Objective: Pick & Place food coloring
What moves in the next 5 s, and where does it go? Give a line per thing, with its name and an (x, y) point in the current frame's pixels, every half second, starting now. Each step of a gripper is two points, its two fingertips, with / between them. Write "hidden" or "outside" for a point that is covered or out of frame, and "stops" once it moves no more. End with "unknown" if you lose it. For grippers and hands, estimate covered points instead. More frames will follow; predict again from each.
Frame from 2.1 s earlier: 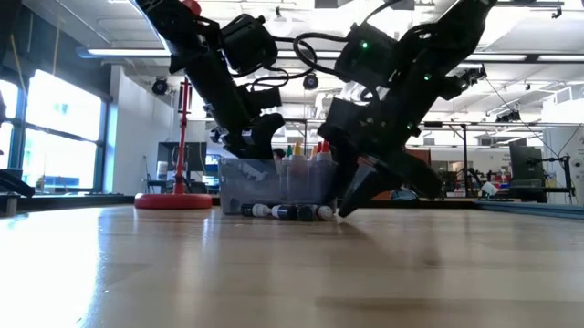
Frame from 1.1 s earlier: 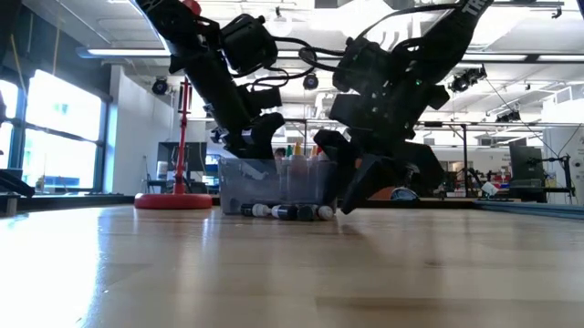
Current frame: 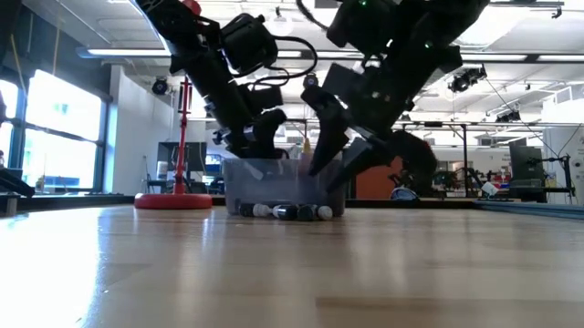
clear plastic bin: (284, 187) (280, 186) (262, 184) stops
yellow-capped squeeze bottle: (307, 176) (302, 176) (282, 174) stops
red-capped squeeze bottle: (323, 178) (320, 177) (304, 176) stops
red-capped squeeze bottle: (330, 177) (329, 176) (322, 174) stops
small dark food coloring bottle: (315, 213) (323, 214) (367, 216) (362, 216) (361, 215) (377, 215) (383, 215) (347, 182) (302, 140) (266, 114) (238, 169)
small dark food coloring bottle: (255, 210) (270, 212) (343, 218) (328, 220) (313, 221) (318, 221) (326, 221) stops
small dark food coloring bottle: (284, 212) (286, 213) (296, 218) stops
robot's left gripper: (267, 170)/(277, 171) (283, 170)/(291, 165) (288, 148)/(291, 151) (309, 83)/(310, 75) (305, 137)/(309, 135) (296, 175)/(296, 177) (295, 175)/(296, 178) (294, 175)/(294, 177) (264, 188)/(264, 175) (186, 60)/(183, 52) (194, 45)/(196, 37)
robot's right gripper: (328, 188)/(312, 175) (345, 198)/(328, 183) (337, 192)/(323, 177) (333, 180)/(322, 164) (351, 190)/(355, 182) (363, 218)/(369, 211) (381, 229)/(382, 225) (331, 158)/(332, 158) (270, 127)/(272, 129) (257, 99)/(258, 102) (240, 114)/(242, 116)

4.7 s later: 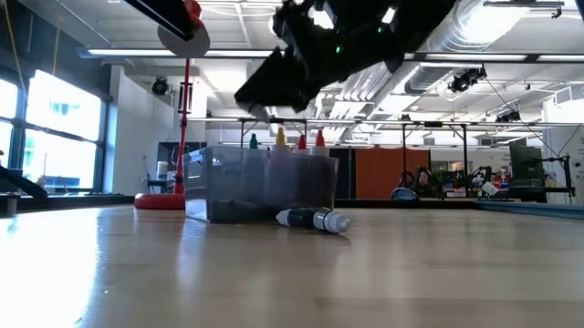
small dark food coloring bottle: (254, 108) (228, 210) stops
small dark food coloring bottle: (328, 220) (328, 220) (328, 220) (356, 222) (380, 223) (400, 226) (416, 228) (418, 227) (410, 227) (395, 226) (309, 153)
robot's right gripper: (239, 97)/(240, 99) (242, 116)/(245, 116) (306, 78)/(300, 87) (321, 194)/(326, 192) (351, 234)/(351, 224) (380, 118)/(377, 127) (480, 141)/(425, 140) (438, 200)/(391, 195) (436, 228)/(393, 222) (416, 249)/(393, 245) (293, 161)/(287, 158)

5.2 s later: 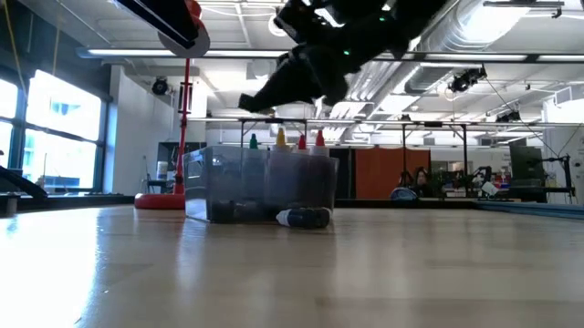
small dark food coloring bottle: (256, 105) (246, 195) (248, 210) (248, 210) (248, 210) (248, 210) (244, 210) stops
small dark food coloring bottle: (316, 216) (316, 216) (316, 216) (316, 216) (316, 216) (316, 216) (318, 216) (318, 216) (294, 179) (270, 142) (258, 168)
robot's right gripper: (251, 110)/(250, 108) (253, 154)/(250, 146) (287, 110)/(281, 108) (308, 170)/(310, 172) (312, 200)/(312, 194) (319, 210)/(313, 204) (338, 224)/(330, 218) (332, 220)/(327, 215) (326, 177)/(324, 176) (275, 123)/(275, 123) (264, 130)/(265, 128)

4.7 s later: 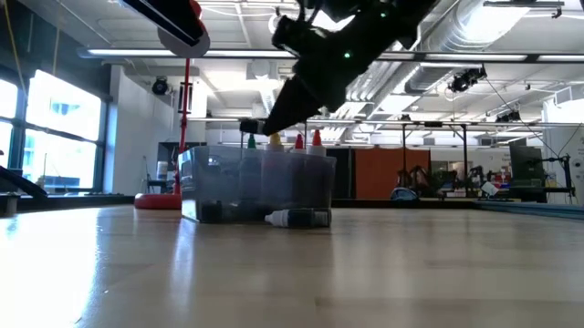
small dark food coloring bottle: (261, 127) (256, 195) (255, 209) stops
small dark food coloring bottle: (306, 218) (306, 218) (306, 218) (306, 218) (306, 218) (306, 211) (292, 170) (248, 158) (240, 207) stops
robot's left gripper: (200, 42)/(204, 34) (198, 43)/(201, 36) (198, 43)/(202, 35) (200, 42)/(203, 34) (201, 40)/(206, 32) (201, 40)/(206, 32) (201, 40)/(205, 32) (200, 41)/(204, 33) (200, 41)/(204, 33) (201, 40)/(204, 32) (207, 36)/(213, 26)
robot's right gripper: (268, 132)/(268, 131) (263, 129)/(264, 126) (303, 142)/(300, 141) (321, 192)/(320, 188) (315, 191)/(315, 189) (322, 232)/(321, 227) (295, 155)/(294, 155) (255, 145)/(256, 143) (266, 139)/(265, 134) (297, 165)/(303, 162) (291, 199)/(299, 199)

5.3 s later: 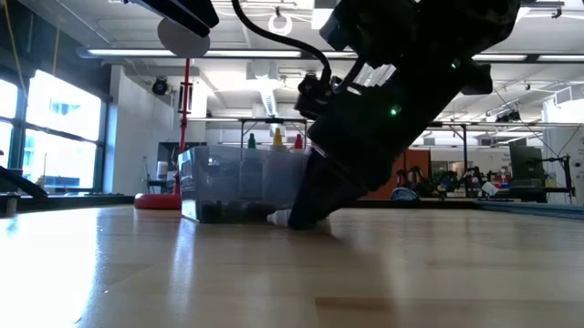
small dark food coloring bottle: (292, 219) (288, 168) (279, 124) (249, 165) (229, 201) stops
robot's left gripper: (210, 33)/(218, 24) (209, 34)/(218, 24) (210, 34)/(219, 25) (214, 60)/(224, 55) (155, 27)/(165, 26) (126, 71)/(128, 59) (138, 55)/(124, 42) (139, 56)/(120, 45) (145, 72)/(129, 61) stops
robot's right gripper: (296, 228)/(304, 224) (302, 214)/(301, 213) (276, 104)/(278, 105) (270, 119)/(274, 118) (354, 9)/(353, 14) (453, 11)/(441, 20) (481, 26)/(467, 33) (470, 45)/(458, 53) (465, 50)/(456, 58) stops

